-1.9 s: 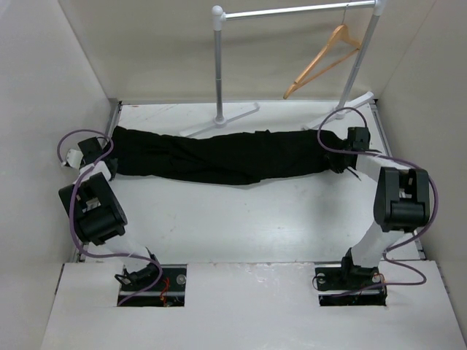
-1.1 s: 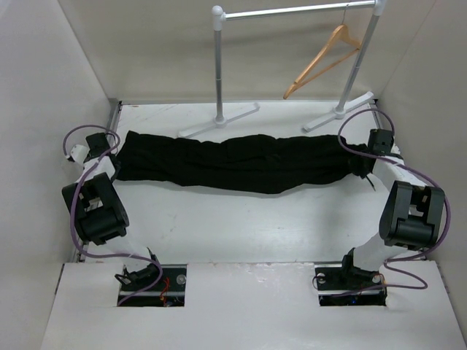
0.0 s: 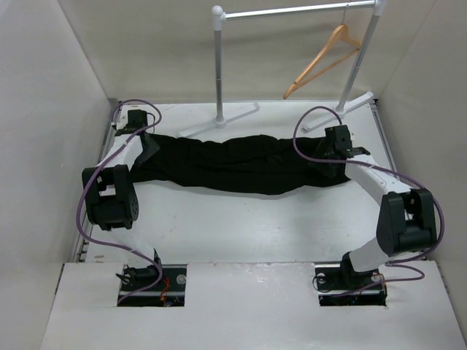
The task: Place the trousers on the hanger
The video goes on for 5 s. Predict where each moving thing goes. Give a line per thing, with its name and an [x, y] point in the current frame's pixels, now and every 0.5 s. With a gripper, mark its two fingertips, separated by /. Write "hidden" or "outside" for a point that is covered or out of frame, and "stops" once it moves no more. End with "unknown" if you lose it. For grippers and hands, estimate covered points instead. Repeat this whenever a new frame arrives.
black trousers: [242, 163] [243, 162] [244, 159] [245, 157] [245, 159] [242, 167] [236, 180] stops
robot's left gripper: [143, 163]/[152, 155] [144, 161]/[145, 160] [138, 150]/[139, 149] [136, 145]/[145, 138] [147, 172]/[158, 163] [146, 174]/[147, 173] [135, 201]/[136, 199] [134, 183]/[142, 174] [196, 169]/[210, 168] [215, 172]/[229, 173] [236, 176]/[251, 177]
robot's right gripper: [311, 166]/[321, 171] [320, 162]/[320, 162] [322, 138]/[322, 138] [313, 133]/[321, 139] [328, 140]/[328, 140] [332, 170]/[334, 172] [336, 191]/[336, 192] [351, 167]/[356, 173] [340, 161]/[349, 169] [345, 157]/[345, 157] [337, 158]/[346, 164]

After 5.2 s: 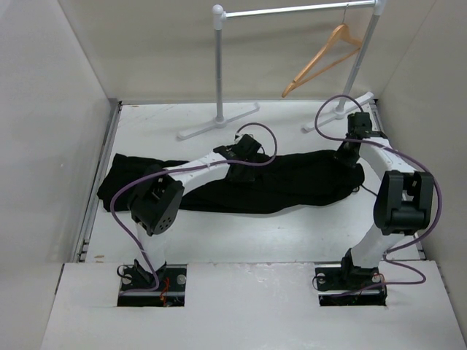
black trousers: [235, 183] [235, 181] [236, 177] [236, 175] [236, 175] [239, 176] [256, 179] [285, 186] [264, 194] [247, 198] [246, 198]
robot's left gripper: [242, 180]/[249, 180] [244, 172]/[245, 172] [240, 152]/[241, 152] [230, 157]/[243, 155] [203, 166]/[218, 162] [173, 188]/[184, 182] [202, 199]/[215, 195] [246, 204]/[261, 202] [164, 192]/[175, 180] [156, 193]/[167, 181] [202, 197]/[214, 191]
robot's right gripper: [338, 164]/[338, 164] [344, 152]/[344, 152] [340, 148]/[340, 148] [341, 130]/[351, 140] [344, 168]/[353, 181] [339, 174]/[340, 175] [377, 144]/[377, 144] [369, 127]/[369, 127] [236, 150]/[237, 150] [210, 194]/[220, 190] [287, 212]/[287, 212]

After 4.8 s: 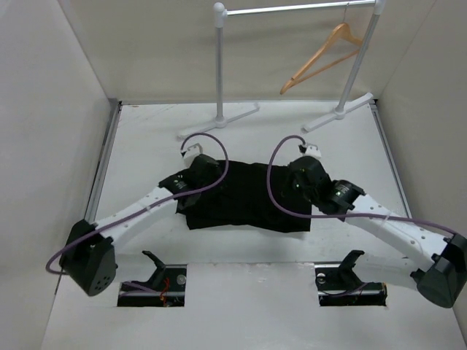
black trousers: [247, 198] [244, 198] [239, 199] [232, 200] stops
robot's left gripper: [208, 189]/[222, 183] [183, 210]/[194, 203] [201, 187]/[212, 181] [172, 203]/[181, 195] [183, 194]/[188, 191] [214, 191]/[219, 189] [214, 194]/[218, 192] [206, 197]/[211, 195] [216, 191]/[219, 190] [214, 189]/[220, 188] [208, 189]/[215, 189]
robot's right gripper: [278, 186]/[278, 186] [297, 226]/[298, 226] [281, 184]/[281, 184] [281, 179]/[282, 179] [266, 194]/[267, 195] [266, 211]/[273, 216] [263, 183]/[263, 183] [259, 197]/[261, 200] [276, 137]/[276, 137] [307, 57]/[317, 65] [300, 66]/[309, 74]

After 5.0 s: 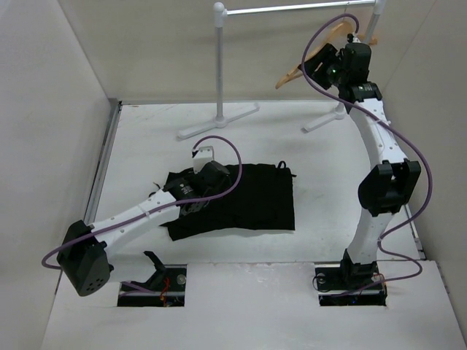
wooden hanger: [331, 50] [335, 52] [328, 45] [316, 67] [310, 113] [307, 151] [305, 162] [295, 183] [293, 197] [294, 202] [290, 198]
robot's left gripper: [208, 189]/[215, 189] [208, 189]/[215, 188] [207, 185]/[214, 184] [223, 148]/[226, 147] [249, 132]/[264, 131] [290, 151]/[306, 153] [302, 156]/[305, 156] [292, 172]/[295, 171] [289, 186]/[292, 185] [288, 198]/[291, 197] [283, 195]/[286, 194]
robot's right gripper: [300, 66]/[309, 74] [294, 70]/[298, 74] [291, 65]/[294, 68] [284, 93]/[286, 96] [282, 144]/[285, 145] [282, 180]/[284, 181] [282, 191]/[285, 192] [303, 197]/[305, 198] [301, 194]/[302, 195] [292, 193]/[296, 196] [287, 190]/[291, 193]

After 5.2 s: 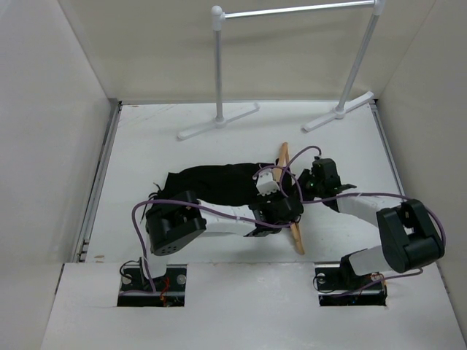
black trousers: [230, 199] [236, 197] [243, 194] [242, 195] [253, 192] [256, 188] [257, 181] [260, 178] [262, 154] [282, 118] [316, 92]
wooden hanger: [289, 198] [264, 202] [240, 206] [242, 206] [256, 191] [258, 181] [259, 173] [255, 169] [260, 137] [288, 90] [327, 54]
robot's left gripper: [283, 195]/[285, 194] [268, 199]/[271, 198] [235, 202]/[238, 201] [239, 199]/[242, 199] [255, 178]/[259, 178] [258, 163]/[261, 163] [259, 162]/[262, 162] [240, 154]/[259, 152] [197, 144]/[226, 136] [180, 150]/[208, 140] [183, 164]/[209, 153]
robot's right gripper: [286, 193]/[287, 193] [293, 186]/[293, 186] [306, 186]/[306, 186] [303, 186]/[307, 189] [293, 187]/[296, 188] [257, 210]/[264, 208] [245, 207]/[250, 206] [250, 203]/[253, 202] [252, 170]/[255, 171] [277, 105]/[278, 108] [315, 70]/[315, 74]

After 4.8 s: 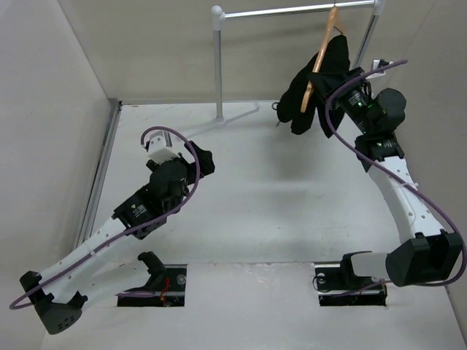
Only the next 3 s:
black trousers: [315, 89] [317, 98] [310, 99] [312, 100] [312, 99] [314, 91] [318, 88]
wooden hanger: [325, 54] [329, 54] [325, 59] [325, 63] [322, 64] [319, 59] [321, 56]
robot's left gripper: [183, 162]/[209, 152] [185, 167]/[210, 156] [188, 173]/[213, 162] [187, 173]/[211, 162] [181, 175]/[205, 162] [181, 195]/[207, 186] [186, 194]/[212, 185]
robot's right gripper: [308, 73]/[309, 76] [315, 66]/[315, 70] [309, 71]/[309, 75] [312, 68]/[315, 80] [326, 83]/[335, 98] [333, 146]/[348, 162] [332, 183]/[332, 183]

